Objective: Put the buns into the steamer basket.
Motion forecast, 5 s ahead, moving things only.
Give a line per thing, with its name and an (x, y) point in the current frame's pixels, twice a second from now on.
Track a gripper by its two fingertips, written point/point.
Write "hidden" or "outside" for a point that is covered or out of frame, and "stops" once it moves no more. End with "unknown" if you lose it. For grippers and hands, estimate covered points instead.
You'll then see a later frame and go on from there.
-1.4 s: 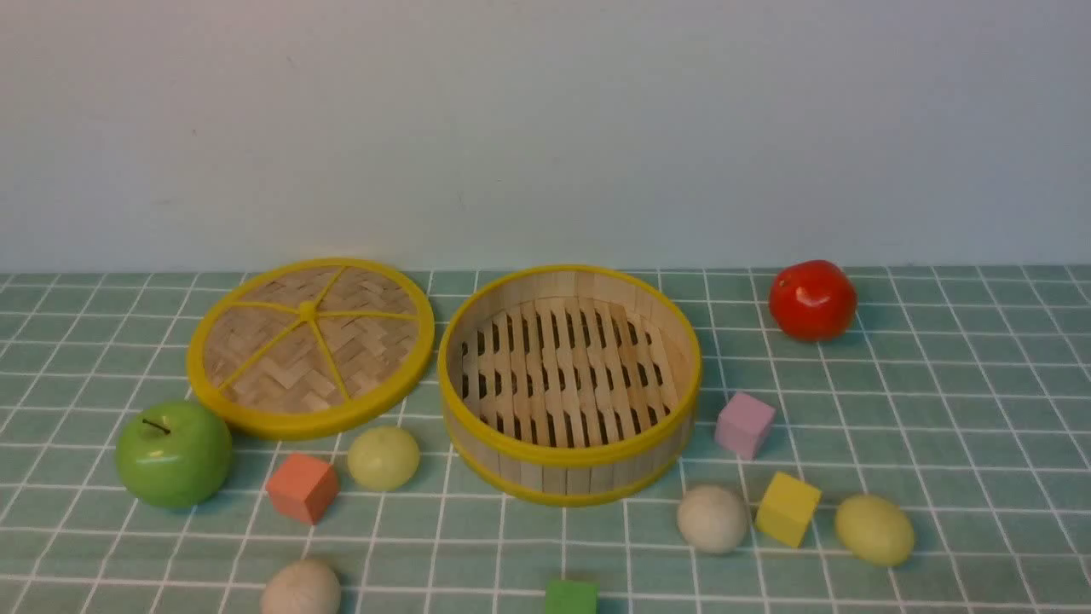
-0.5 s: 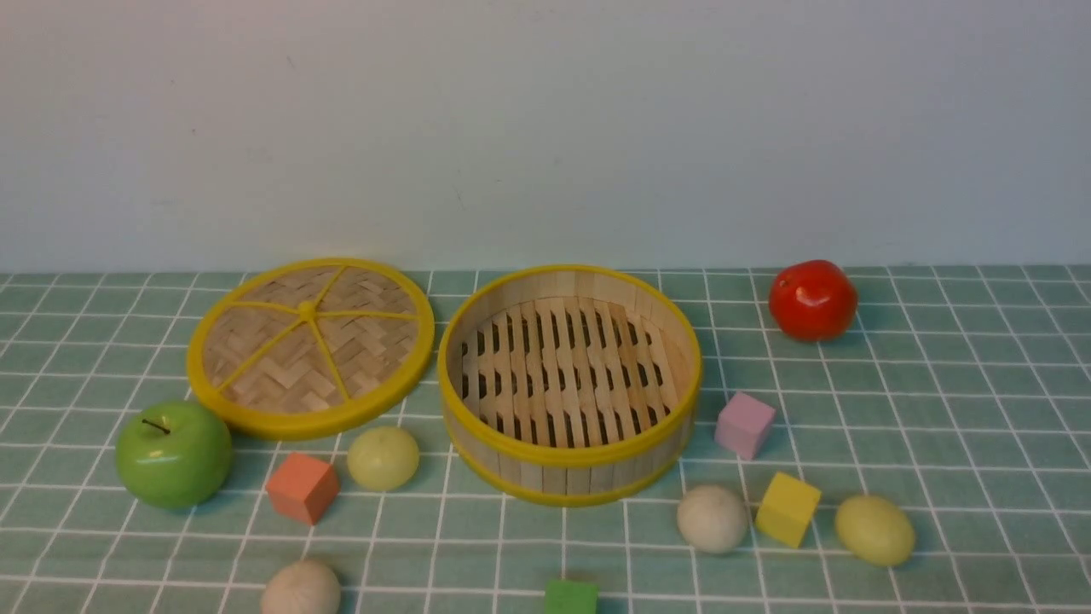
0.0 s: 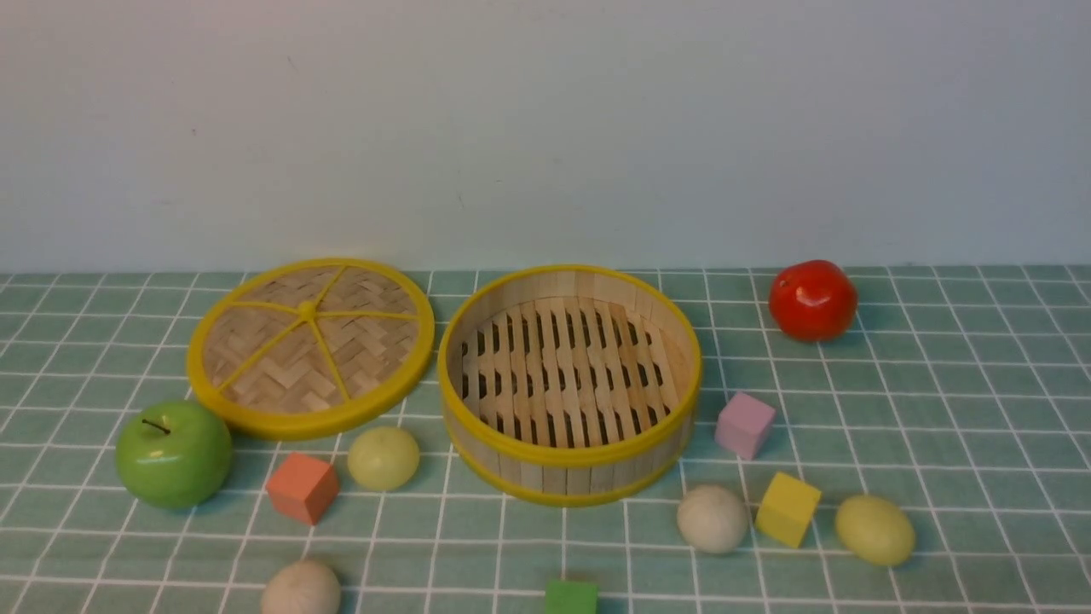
yellow bun: (875, 530) (875, 530) (875, 530) (875, 530) (875, 530) (875, 530) (875, 530) (876, 532) (876, 532) (757, 400) (658, 306)
robot's right gripper: outside outside outside outside (1002, 499)/(1043, 506) (876, 483)/(911, 480) (858, 484)/(892, 480) (860, 514)/(894, 509) (872, 522)/(882, 521) (856, 399)/(858, 399) (623, 309)/(624, 309)

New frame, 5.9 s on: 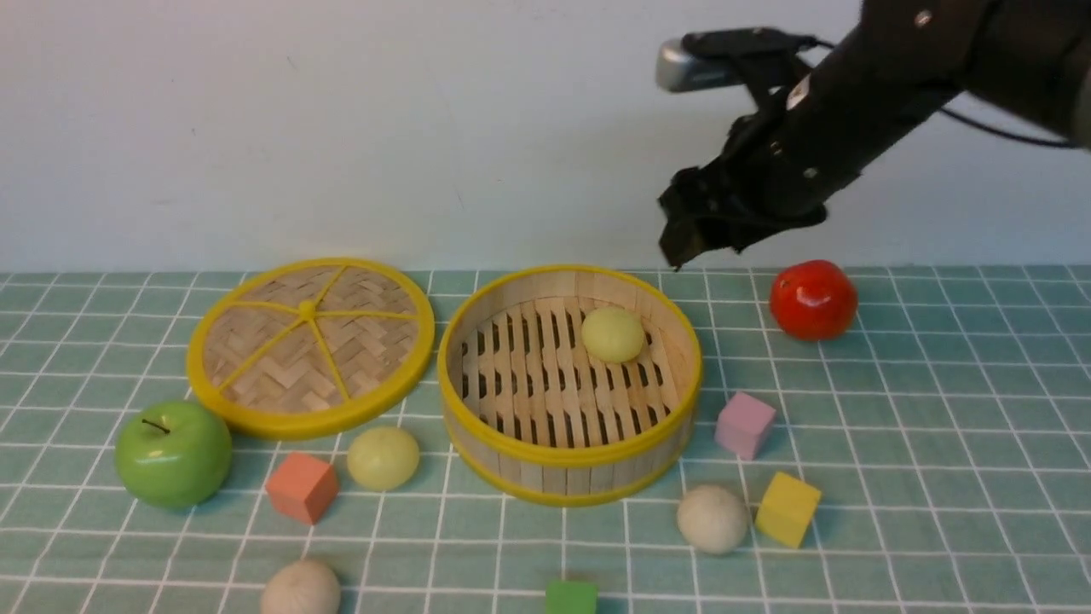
white bun: (713, 518) (713, 518) (713, 518) (713, 518) (713, 518) (713, 521) (708, 503) (679, 416) (627, 399) stops
robot's right gripper: (661, 252)/(718, 240) (794, 380)/(839, 372) (743, 508)/(779, 495) (705, 495)/(735, 486) (710, 498)/(741, 487) (690, 508)/(721, 498) (702, 515)/(713, 511) (663, 352)/(666, 351) (623, 394)/(630, 392) (639, 345)/(702, 320) (923, 242)/(924, 241)

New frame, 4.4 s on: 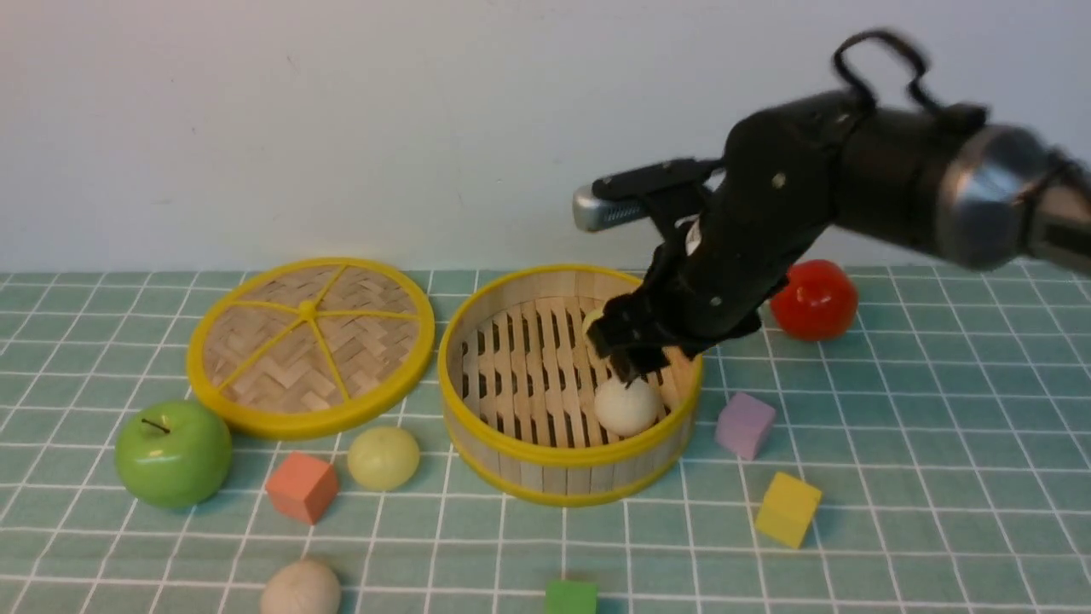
robot's right gripper: (619, 367)/(679, 345) (885, 207)/(895, 202) (979, 358)/(980, 358) (1084, 296)/(1086, 295) outside outside outside stops

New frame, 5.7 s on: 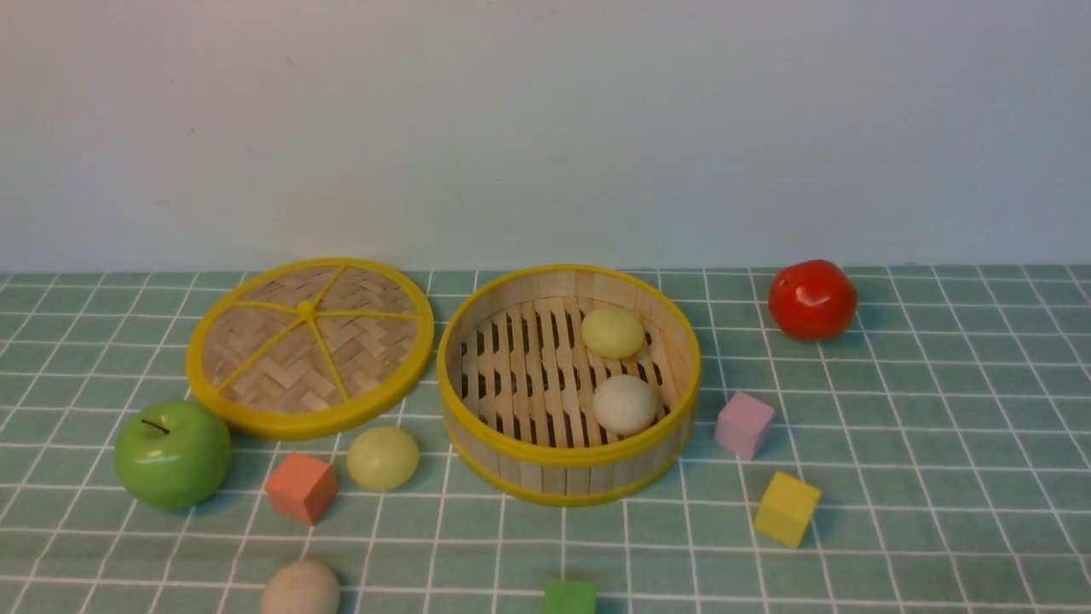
white bun: (302, 594) (302, 594) (302, 594) (302, 594) (302, 594) (302, 594) (302, 594) (302, 594) (368, 539) (452, 471) (535, 403)
robot's left gripper: outside outside outside/(25, 442) (174, 558)/(217, 549) (229, 591)/(273, 590) (244, 602)/(285, 604) (280, 557)/(318, 561) (282, 578)/(319, 582) (294, 580)/(294, 580) (458, 358)/(459, 358) (529, 388)/(540, 387)

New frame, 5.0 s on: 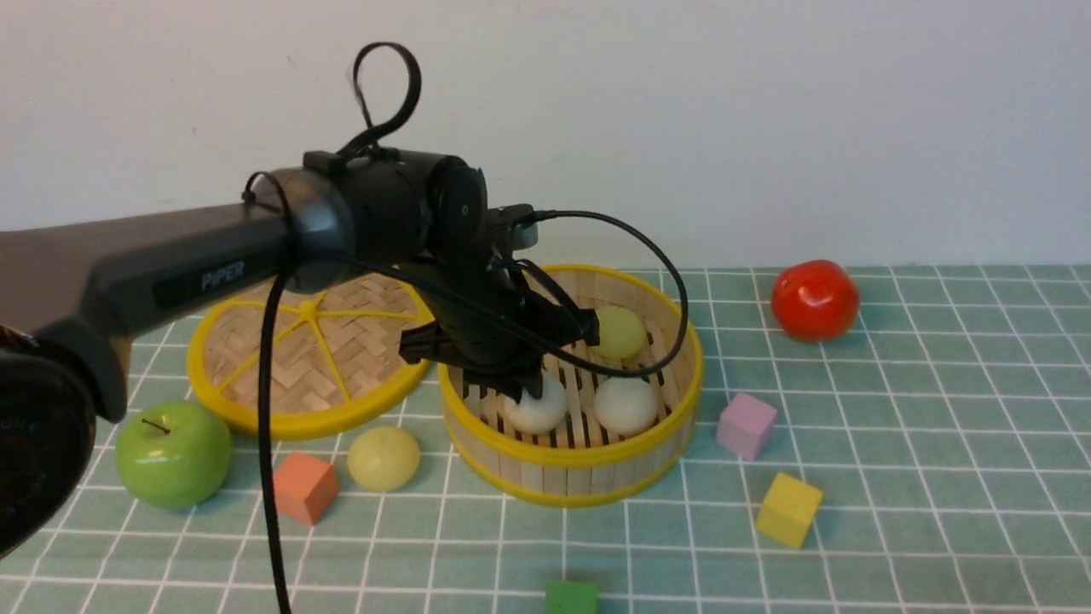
yellow bun: (384, 457) (384, 457) (384, 457) (384, 457) (384, 458) (394, 440) (428, 340) (480, 325) (509, 340) stops
robot's left gripper: (529, 388)/(540, 387) (439, 331)/(503, 331) (289, 440)/(336, 440) (368, 406)/(406, 408) (364, 426)/(401, 427) (373, 440)/(404, 441) (386, 369)/(386, 369) (502, 306)/(503, 306) (477, 303)/(519, 304) (299, 73)/(334, 69) (64, 480)/(64, 480)

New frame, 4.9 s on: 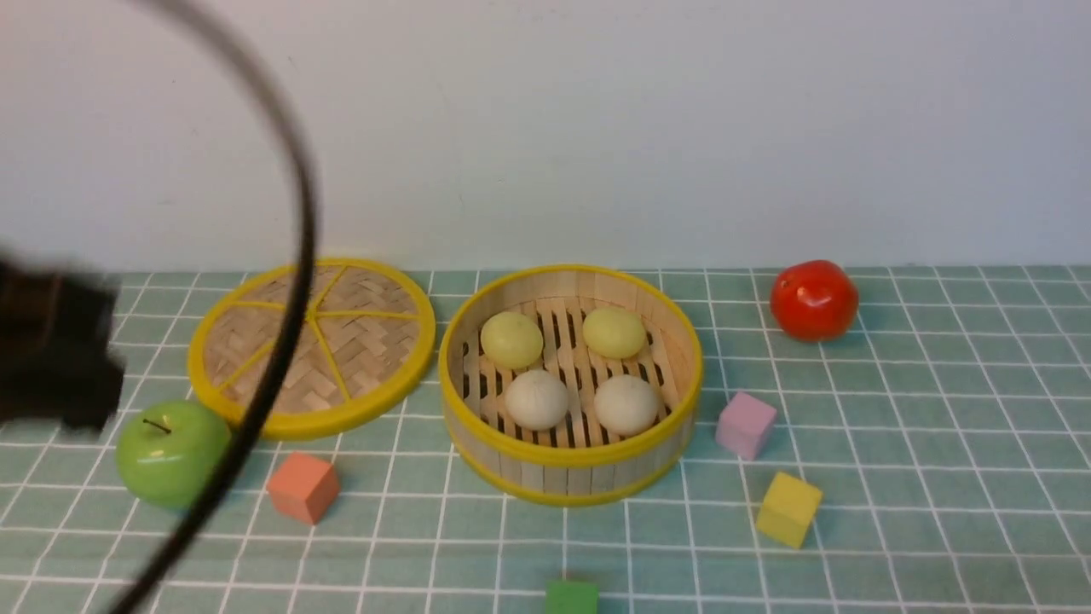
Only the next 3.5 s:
robot's left gripper: (91, 385)/(91, 385) outside outside outside outside stops

